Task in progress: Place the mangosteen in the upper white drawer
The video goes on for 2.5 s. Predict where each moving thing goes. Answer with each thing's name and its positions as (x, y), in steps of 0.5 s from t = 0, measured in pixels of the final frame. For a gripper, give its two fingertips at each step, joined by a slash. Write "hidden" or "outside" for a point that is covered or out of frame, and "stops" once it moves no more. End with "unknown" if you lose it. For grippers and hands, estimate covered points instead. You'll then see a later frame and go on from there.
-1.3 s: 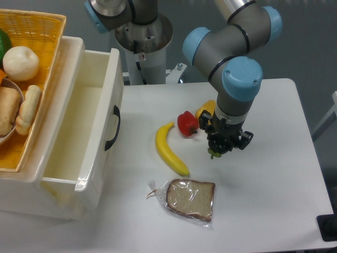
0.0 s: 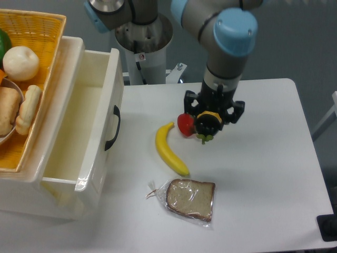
dark mangosteen with green stem: (207, 126) (169, 106) (123, 101) (107, 102) (94, 104) (81, 125)
gripper: (217, 127)/(203, 124) (181, 107)/(165, 105) (132, 103)/(115, 101) (109, 103)/(91, 99) (107, 105)/(83, 99) (112, 105)/(76, 95)

